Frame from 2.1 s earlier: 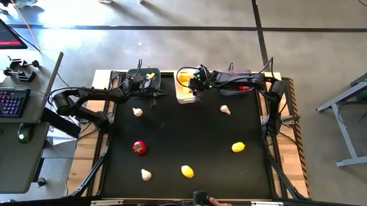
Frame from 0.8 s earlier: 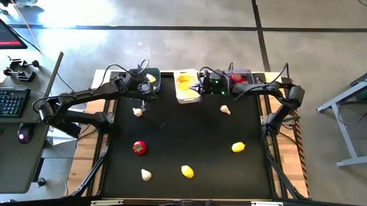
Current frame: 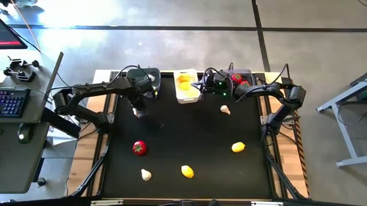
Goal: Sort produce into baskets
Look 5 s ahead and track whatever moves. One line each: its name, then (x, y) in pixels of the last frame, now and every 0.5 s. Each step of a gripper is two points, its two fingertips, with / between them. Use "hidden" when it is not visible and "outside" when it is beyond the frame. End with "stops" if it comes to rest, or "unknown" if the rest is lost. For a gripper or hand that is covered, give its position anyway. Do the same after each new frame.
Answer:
robot's left gripper: (141, 107)/(143, 111) (135, 107)/(139, 114) (129, 108)/(133, 114) (131, 107)/(135, 113) (131, 107)/(136, 113) (132, 107)/(136, 113) (132, 110)/(136, 116) (142, 104)/(143, 107) (146, 81)/(148, 83) (142, 78)/(145, 79) (139, 75)/(145, 80)

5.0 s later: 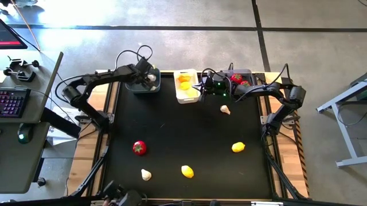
yellow lemon: (238, 147) (238, 147) (238, 147) (238, 147) (238, 147) (238, 147) (238, 147) (238, 147) (232, 146) (222, 142) (217, 139)
robot's left gripper: (139, 75)/(145, 80) (146, 75)/(150, 79) (160, 81)/(161, 84) (169, 98)/(169, 98) (175, 112)/(175, 112) (179, 113)/(179, 113) (179, 114)/(179, 114) (179, 114)/(179, 114) (178, 112)/(178, 112) (179, 108)/(179, 108) (176, 109)/(176, 109)
robot's right gripper: (192, 86)/(192, 86) (193, 83)/(193, 83) (191, 87)/(191, 87) (191, 89)/(191, 89) (206, 119)/(206, 119) (233, 143)/(234, 136) (238, 149)/(236, 137) (238, 151)/(236, 140) (236, 148)/(235, 143) (215, 131)/(214, 130) (221, 137)/(220, 130)

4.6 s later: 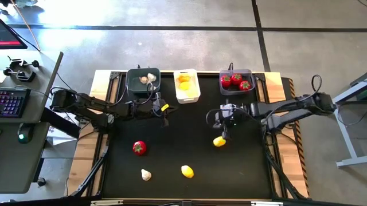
yellow lemon: (220, 141) (216, 138) (213, 135) (204, 120) (188, 95) (184, 92) (182, 94) hidden (182, 94) stops
robot's left gripper: (178, 108)/(178, 108) (176, 109)/(176, 109) (174, 100)/(174, 100) (173, 98)/(173, 98) (172, 99)/(172, 99) (171, 99)/(171, 99) (171, 99)/(171, 99) (173, 101)/(173, 101) (174, 106)/(174, 106) (174, 119)/(174, 119) (162, 142)/(162, 142)
robot's right gripper: (214, 127)/(214, 127) (221, 140)/(219, 131) (213, 140)/(213, 132) (205, 122)/(205, 119) (185, 92)/(185, 89) (180, 90)/(181, 87) (180, 92)/(184, 85) (174, 92)/(175, 91) (187, 95)/(187, 95) (197, 96)/(197, 96) (198, 98)/(198, 98)

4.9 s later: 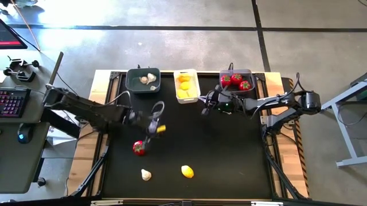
white garlic bulb: (146, 175) hidden hidden hidden hidden hidden hidden hidden hidden (147, 85) (147, 86)
robot's left gripper: (166, 137)/(166, 137) (149, 159)/(149, 159) (148, 179)/(146, 185) (149, 170)/(147, 180) (149, 169)/(146, 179) (151, 168)/(150, 172) (158, 128)/(158, 131) (146, 80)/(147, 83) (142, 77)/(143, 80) (146, 84)/(146, 86) (147, 80)/(149, 86)
robot's right gripper: (198, 97)/(198, 97) (197, 101)/(197, 101) (197, 104)/(197, 104) (197, 105)/(197, 105) (197, 105)/(197, 105) (198, 105)/(198, 105) (198, 105)/(198, 105) (198, 105)/(198, 105) (198, 102)/(198, 102) stops

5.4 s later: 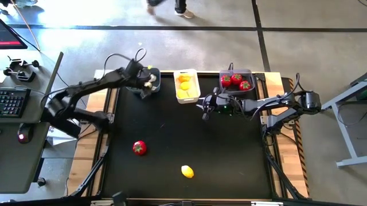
red tomato: (139, 148) (139, 148) (139, 148) (139, 148) (139, 148) (140, 148) (141, 149) (149, 145) (158, 140) (168, 125) (178, 107)
robot's left gripper: (148, 81)/(151, 88) (153, 97)/(155, 105) (156, 130)/(155, 135) (142, 145)/(141, 149) (140, 145)/(140, 155) (138, 140)/(139, 150) (138, 141)/(140, 153) (138, 141)/(140, 152) (152, 138)/(152, 146) (175, 114)/(174, 120) (179, 101)/(178, 103)
robot's right gripper: (197, 104)/(199, 99) (195, 110)/(197, 103) (195, 111)/(197, 104) (195, 111)/(197, 105) (195, 111)/(197, 105) (195, 111)/(197, 105) (195, 111)/(197, 105) (195, 111)/(197, 105) (196, 111)/(197, 105) (194, 105)/(196, 99) (192, 99)/(194, 93)

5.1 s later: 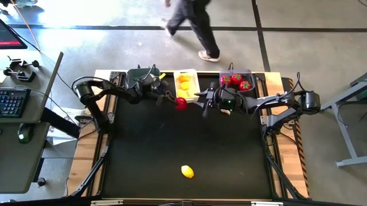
red tomato: (180, 104) (180, 102) (180, 100) (180, 98) (181, 97) (182, 95) (190, 93) (209, 88) (228, 84) (228, 86) (228, 88)
robot's left gripper: (180, 102)/(179, 103) (179, 98)/(178, 100) (179, 98)/(177, 100) (181, 96)/(179, 98) (184, 94)/(181, 97) (184, 96)/(181, 98) (184, 87)/(180, 93) (183, 83)/(180, 91) stops
robot's right gripper: (192, 101)/(194, 94) (187, 105)/(191, 95) (182, 105)/(186, 93) (182, 105)/(186, 93) (182, 102)/(186, 89) (183, 101)/(186, 90) (183, 94)/(187, 84) (203, 83)/(208, 74) (228, 84)/(235, 78) (230, 86)/(237, 80) (231, 87)/(237, 82)

